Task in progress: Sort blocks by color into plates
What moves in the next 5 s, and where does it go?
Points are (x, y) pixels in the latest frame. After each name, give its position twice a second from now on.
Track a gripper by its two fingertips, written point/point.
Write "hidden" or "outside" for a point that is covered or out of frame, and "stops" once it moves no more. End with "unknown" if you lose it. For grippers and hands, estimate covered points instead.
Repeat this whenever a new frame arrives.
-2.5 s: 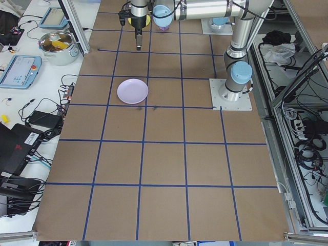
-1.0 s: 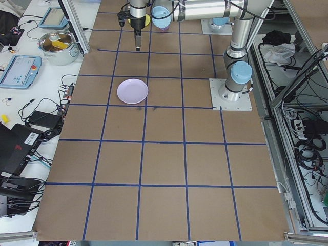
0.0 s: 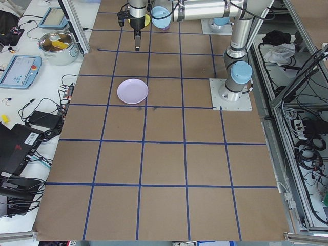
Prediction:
purple block: (164, 25) (161, 29) (158, 36) (156, 48) (155, 53) (156, 57) stops
left gripper: (137, 51)/(137, 48) (137, 51)/(137, 48) (137, 52)/(137, 49) (137, 52)/(137, 49) (138, 51)/(138, 48) (139, 49)/(139, 46) (140, 46)/(140, 43) (143, 45)/(143, 42) (148, 51)/(148, 47) (153, 56)/(152, 52) (153, 58)/(153, 54)
right gripper: (163, 27)/(163, 23) (160, 31)/(160, 28) (157, 38)/(157, 35) (155, 51)/(155, 47) (153, 48)/(153, 44) (152, 42)/(152, 38) outside outside outside outside outside

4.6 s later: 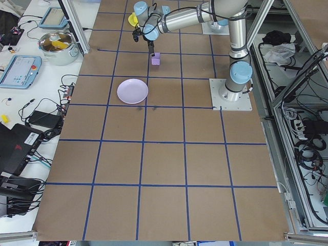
purple block: (156, 58) (156, 58) (156, 58) (154, 59) (148, 59) (141, 60) (136, 67) (132, 79) (130, 86) (129, 90) (128, 94)
left gripper: (153, 56)/(153, 53) (153, 58)/(153, 55) (154, 61)/(153, 57) (152, 62)/(152, 58) (145, 62)/(146, 58) (139, 62)/(140, 58) (133, 69)/(135, 66) (128, 82)/(131, 78) (129, 80)/(131, 76) (134, 70)/(135, 65) (137, 60)/(138, 56)

